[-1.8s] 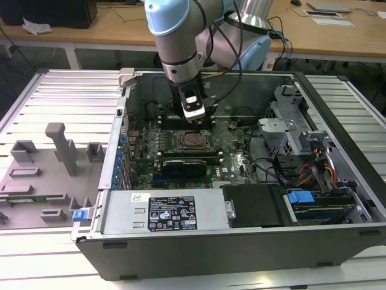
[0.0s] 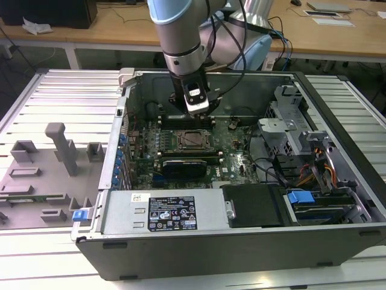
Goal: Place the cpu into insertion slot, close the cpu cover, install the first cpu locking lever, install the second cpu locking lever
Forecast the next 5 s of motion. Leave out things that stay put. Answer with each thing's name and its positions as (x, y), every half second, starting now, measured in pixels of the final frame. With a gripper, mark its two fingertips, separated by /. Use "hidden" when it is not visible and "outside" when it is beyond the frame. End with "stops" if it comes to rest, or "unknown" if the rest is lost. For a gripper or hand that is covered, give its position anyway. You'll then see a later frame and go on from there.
gripper: (200, 124)/(200, 124) (196, 125)/(196, 125) (193, 129)/(193, 129) (191, 132)/(191, 132) (192, 131)/(192, 131) (194, 131)/(193, 131) (194, 135)/(194, 135) (194, 137)/(194, 137) (194, 137)/(194, 137) (194, 134)/(194, 134) (195, 131)/(194, 131)

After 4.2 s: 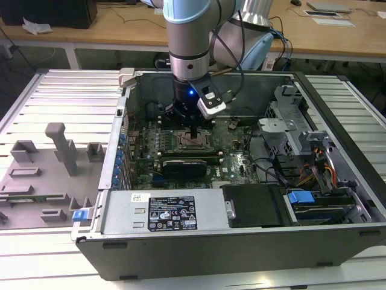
gripper: (194, 136)/(194, 136) (194, 133)/(194, 133) (195, 129)/(195, 129) stops

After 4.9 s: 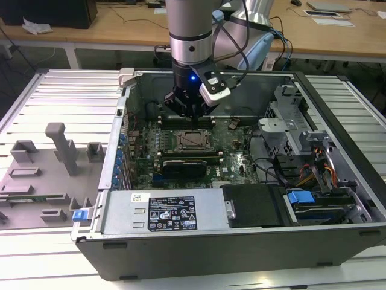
gripper: (195, 128)/(195, 128) (196, 130)/(195, 130) (196, 130)/(195, 130) (196, 130)/(195, 130) (196, 131)/(195, 131) (195, 136)/(194, 136) (194, 138)/(194, 138) (194, 138)/(194, 138) (194, 139)/(193, 139) (192, 140)/(191, 140) (190, 141)/(190, 141)

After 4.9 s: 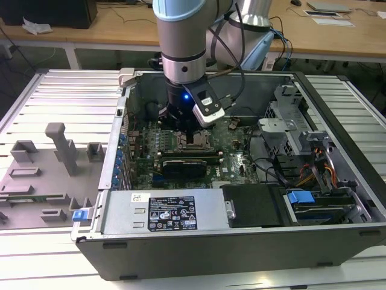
gripper: (190, 141)/(190, 141) (189, 143)/(188, 143) (187, 145)/(187, 145) (186, 146)/(186, 146) (185, 147)/(184, 147) (182, 148)/(182, 148) (181, 148)/(180, 148) (179, 148)/(179, 148) stops

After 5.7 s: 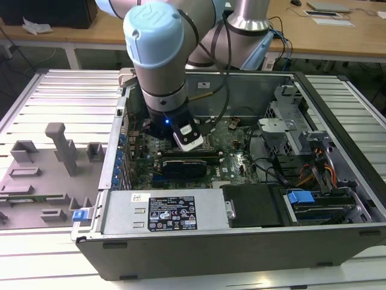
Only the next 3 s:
gripper: (176, 145)/(176, 145) (176, 140)/(176, 140) (178, 141)/(178, 141) (183, 142)/(183, 142) (189, 141)/(189, 141) (194, 137)/(194, 137) (196, 135)/(195, 135)

